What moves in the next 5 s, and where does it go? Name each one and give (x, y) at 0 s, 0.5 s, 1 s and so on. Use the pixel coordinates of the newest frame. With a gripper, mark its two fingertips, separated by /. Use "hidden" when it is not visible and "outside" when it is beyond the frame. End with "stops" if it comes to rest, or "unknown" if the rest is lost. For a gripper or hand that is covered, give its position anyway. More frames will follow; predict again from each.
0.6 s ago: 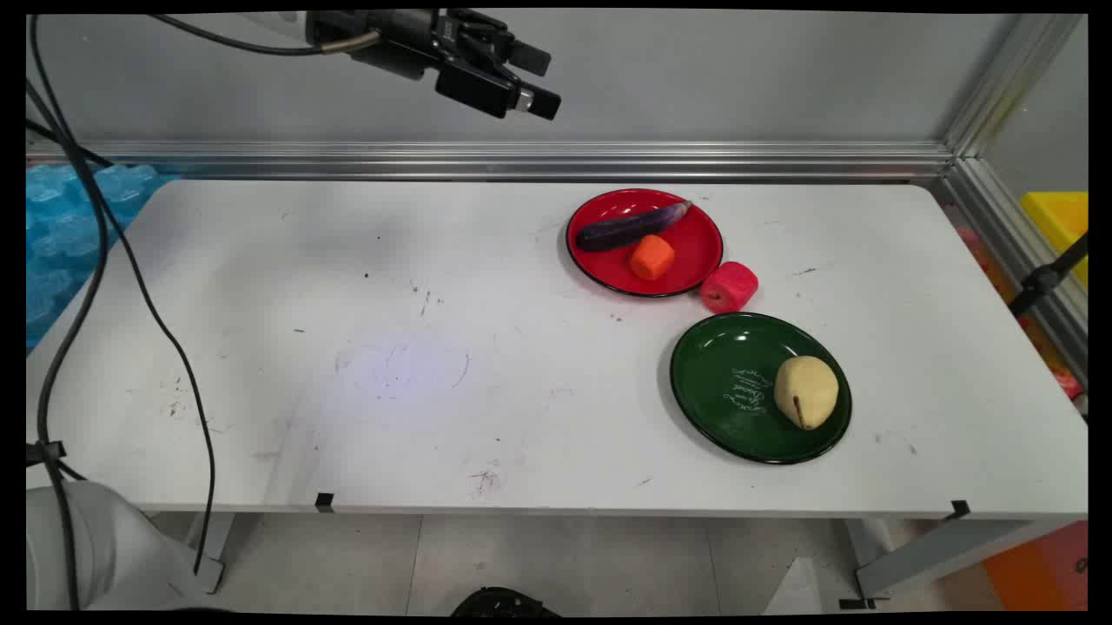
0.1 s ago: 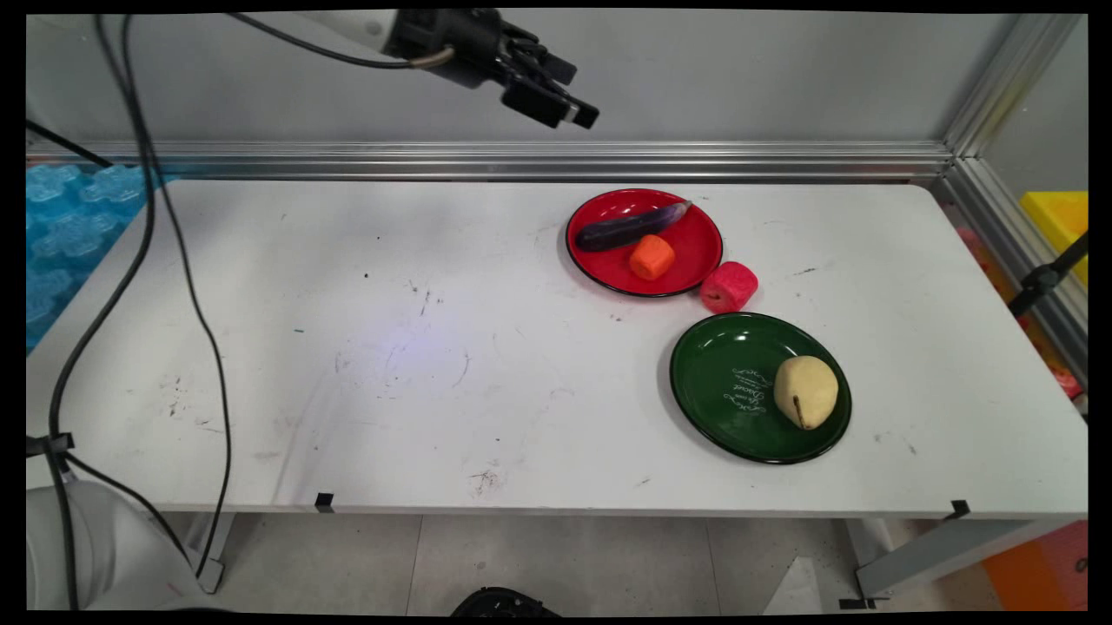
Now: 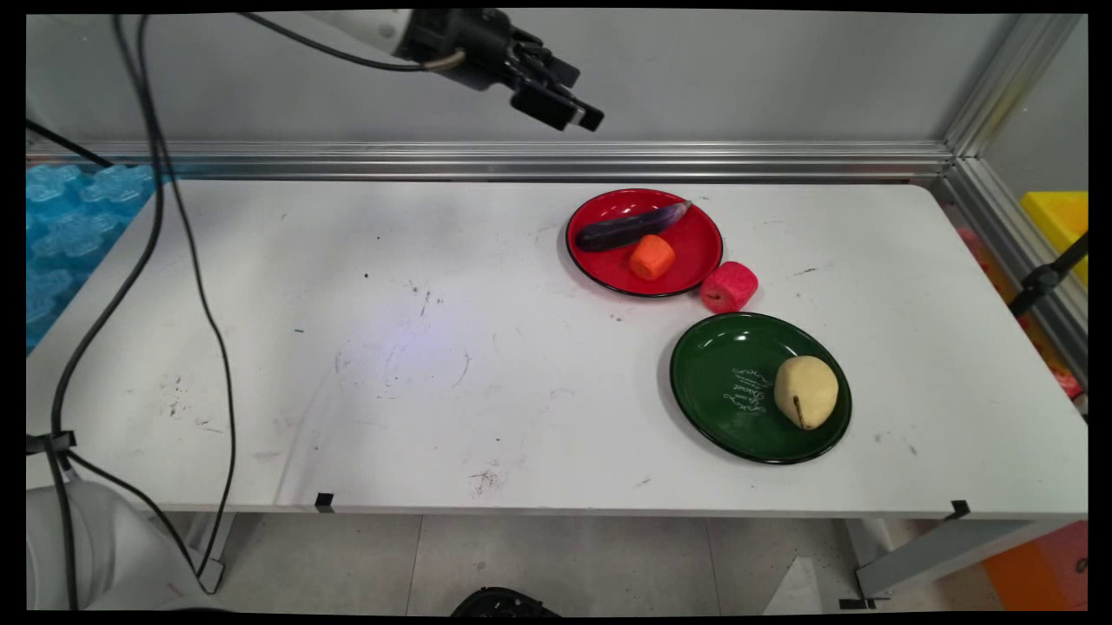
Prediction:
purple eggplant: (631, 227) (631, 227) (631, 227) (631, 227) (631, 227) (631, 225) (632, 215) (632, 206) (627, 203) (604, 238) (589, 275)
robot gripper: (601, 121)/(577, 76) (616, 150)/(607, 122) (630, 178)/(637, 168) (634, 206)/(640, 195) (635, 228)/(636, 212) (635, 237)/(630, 217) (631, 225)/(627, 208) (628, 213)/(624, 199) (622, 214)/(620, 198) (593, 248)/(597, 231) (575, 286)/(582, 269)

